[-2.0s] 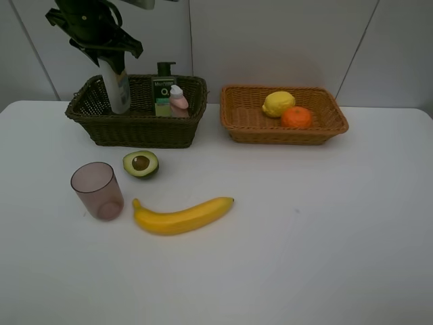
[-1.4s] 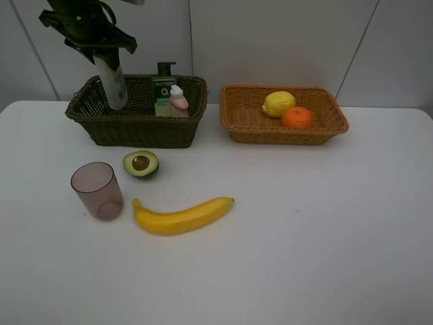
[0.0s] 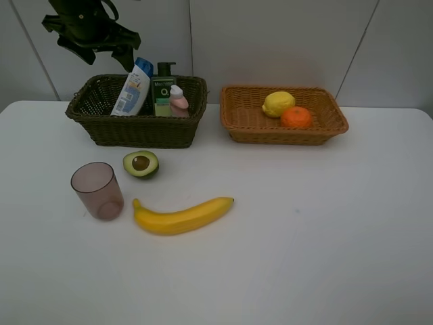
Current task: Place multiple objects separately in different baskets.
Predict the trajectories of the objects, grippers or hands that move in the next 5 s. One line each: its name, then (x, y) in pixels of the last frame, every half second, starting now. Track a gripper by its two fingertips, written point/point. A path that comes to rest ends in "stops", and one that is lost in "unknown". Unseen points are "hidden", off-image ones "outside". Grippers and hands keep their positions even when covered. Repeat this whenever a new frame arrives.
gripper: (91, 64)/(130, 72) (84, 64)/(125, 72) (129, 68)/(168, 86) (171, 88)/(206, 117) (181, 138)/(211, 176) (174, 171)/(201, 209) (169, 192)/(194, 229) (167, 199)/(192, 237) (165, 203)/(190, 241) (164, 207)/(189, 244) (164, 207)/(189, 245)

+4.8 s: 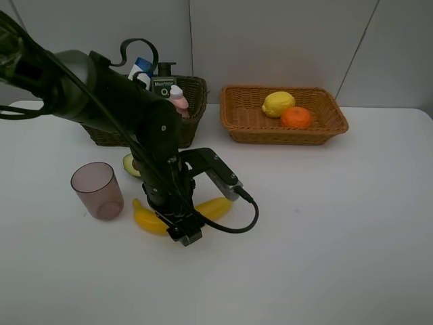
yellow banana: (182, 219) (182, 219) (181, 219) (178, 221) (174, 222) (170, 220) (183, 199) (218, 156) (252, 112) (282, 88) (284, 100)
gripper: (164, 207)/(189, 244) (164, 209)/(188, 247) (166, 213)/(186, 245) (171, 220)/(182, 239) (172, 222)/(181, 238) (170, 220)/(178, 236) (183, 198)/(192, 216) (211, 158)/(217, 179) (239, 118)/(243, 141) (264, 97)/(267, 123) (268, 111)/(271, 134)

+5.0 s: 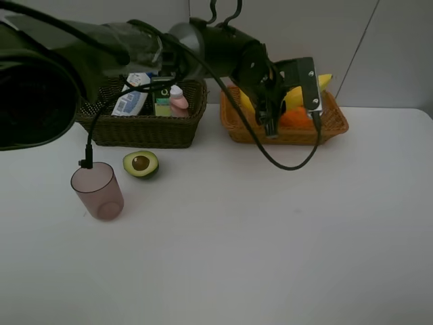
yellow banana: (284, 100) (280, 96) (272, 103) (267, 110) (265, 115) (264, 116) stops
gripper: (268, 111)/(271, 134) (264, 107)/(268, 130) (259, 114)/(264, 135) (256, 119)/(261, 139) (255, 118)/(262, 138) (253, 111)/(265, 132) (252, 103)/(268, 125) (251, 98)/(270, 122) (247, 91)/(269, 113) (228, 84)/(254, 110) (202, 85)/(233, 114)

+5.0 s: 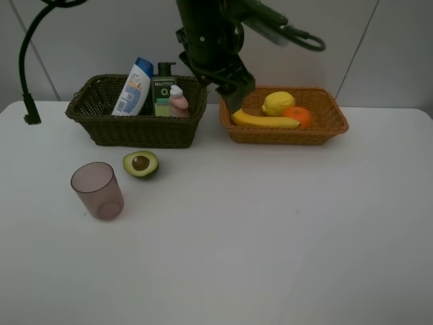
translucent pink cup: (98, 190) (98, 190) (98, 190) (98, 190) (98, 190) (98, 190) (106, 187) stops
gripper: (202, 85)/(233, 114) (191, 89)/(224, 118) (147, 123)/(179, 154) (97, 151)/(130, 183) (61, 176)/(91, 209) (75, 181)/(104, 214) (86, 175)/(115, 209) (88, 172)/(119, 205) (90, 169)/(122, 201) (94, 171)/(127, 203) (97, 176)/(130, 208)

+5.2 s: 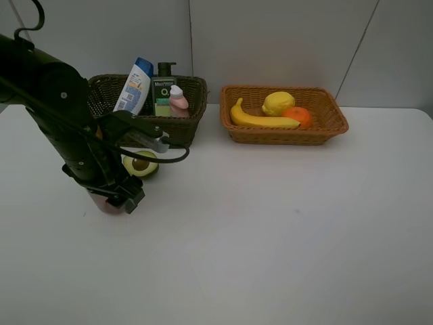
translucent pink cup: (106, 186) (100, 187) (99, 190) (98, 190) (89, 183) (81, 145) (74, 79) (85, 71) (103, 86) (102, 94) (103, 95)
gripper: (97, 181)/(130, 213) (107, 193)/(122, 207) (110, 197)/(116, 202) (108, 196)/(115, 201) (100, 186)/(107, 192) (94, 147)/(101, 151) (87, 81)/(93, 85) (96, 78)/(102, 82) (110, 93)/(116, 98) (109, 101)/(115, 105) (110, 102)/(116, 106)

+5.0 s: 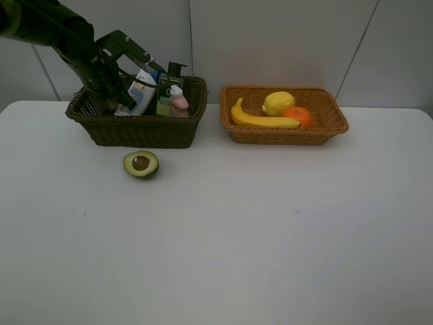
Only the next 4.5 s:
translucent pink cup: (103, 95) (102, 100) (101, 103) (101, 105) stops
gripper: (110, 102)/(116, 106) (103, 100)/(120, 110) (98, 98)/(122, 113) (93, 96)/(119, 113) (88, 94)/(116, 113) (96, 100)/(122, 124) (117, 116)/(134, 147) (131, 132)/(137, 168) (134, 152)/(138, 188) (133, 159)/(133, 195)

